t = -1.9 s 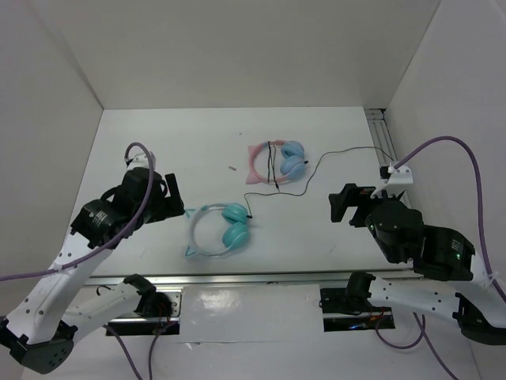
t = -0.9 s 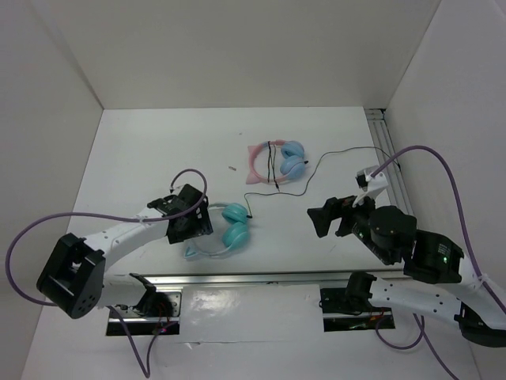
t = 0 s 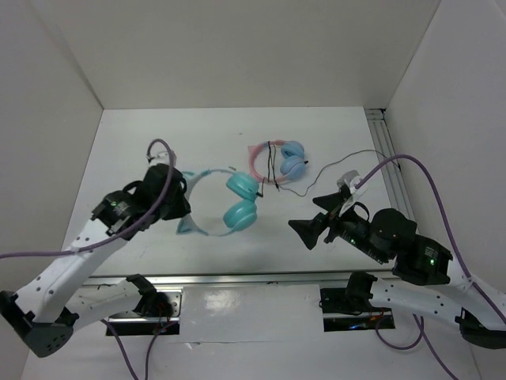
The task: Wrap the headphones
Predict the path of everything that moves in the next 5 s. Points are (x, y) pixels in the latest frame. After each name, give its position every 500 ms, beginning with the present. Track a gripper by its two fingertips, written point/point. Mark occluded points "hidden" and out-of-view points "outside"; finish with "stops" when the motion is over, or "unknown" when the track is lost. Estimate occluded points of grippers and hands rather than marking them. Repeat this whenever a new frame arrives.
teal cat-ear headphones: (219, 202) (190, 182) (182, 182) (186, 189) (227, 223) (252, 249) (246, 238) (233, 212) (231, 163) (223, 163) (232, 217)
black headphone cable: (324, 169) (316, 184) (313, 183) (310, 176) (311, 183) (307, 196) (306, 206) (268, 220) (239, 192) (226, 196) (240, 222)
robot's left gripper: (187, 206)/(187, 206) (152, 183)/(152, 183) (139, 183)/(139, 183) (138, 184)/(139, 184) (197, 212)/(198, 212) (236, 233)/(237, 234) (226, 218)/(227, 218) (202, 196)/(203, 196) (196, 161)/(196, 161) (183, 164)/(184, 163) (202, 206)/(202, 206)
robot's right gripper: (288, 220)/(311, 199) (256, 197)/(282, 179) (270, 180)/(275, 177) (276, 182)/(276, 182) (305, 155)/(305, 155) (283, 173)/(283, 173) (266, 196)/(266, 196) (235, 218)/(236, 217) (221, 244)/(221, 244) (216, 253)/(216, 253) (248, 215)/(248, 215)

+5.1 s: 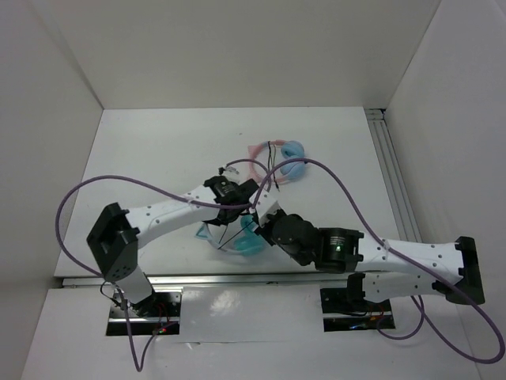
teal cat-ear headphones: (235, 230) (247, 232) (237, 234) (232, 229) (235, 214) (228, 204) (225, 197) (219, 191) (214, 179) (210, 171) (218, 203)
black headphone cable: (244, 228) (257, 222) (257, 214) (244, 219) (242, 209) (235, 197) (229, 189) (223, 185) (216, 179) (210, 177) (219, 202)
robot's left gripper: (204, 216)/(204, 216) (214, 223)/(214, 223) (204, 226)/(205, 226) (200, 215)/(200, 215) (202, 204)/(203, 205) (192, 198)/(193, 198) (188, 194)/(188, 194) (183, 193)/(184, 192) (173, 186)/(173, 186) (168, 165)/(169, 165) (192, 200)/(192, 200)
robot's right gripper: (258, 214)/(258, 214) (280, 188)/(280, 188) (274, 168)/(275, 167) (249, 186)/(251, 184) (231, 214)/(233, 212) (228, 220)/(231, 217) (227, 226)/(228, 224) (227, 229)/(228, 228) (231, 229)/(231, 228) (221, 253)/(222, 252) (236, 223)/(237, 222)

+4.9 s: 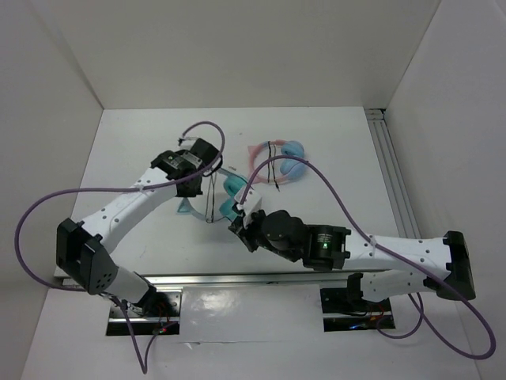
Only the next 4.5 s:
teal cat-ear headphones: (214, 195) (241, 246) (239, 247) (236, 246) (226, 234) (203, 196) (175, 162) (159, 141) stops
black headphone cable: (215, 195) (241, 242) (241, 244) (239, 245) (231, 230) (204, 191) (171, 159) (158, 139) stops
robot's left gripper: (184, 192)/(185, 192) (218, 228)/(219, 228) (214, 229)/(215, 230) (211, 230)/(212, 230) (199, 220)/(200, 220) (176, 194)/(177, 194) (148, 174)/(148, 174) (134, 157)/(151, 142) (134, 154)/(155, 136) (121, 197)/(149, 191)
robot's right gripper: (230, 226)/(231, 225) (261, 212)/(262, 211) (264, 211)/(265, 210) (264, 209)/(274, 201) (269, 205)/(293, 189) (281, 195)/(313, 184) (267, 210)/(296, 194) (258, 221)/(285, 205) (253, 201)/(284, 188) (299, 187)/(331, 179)

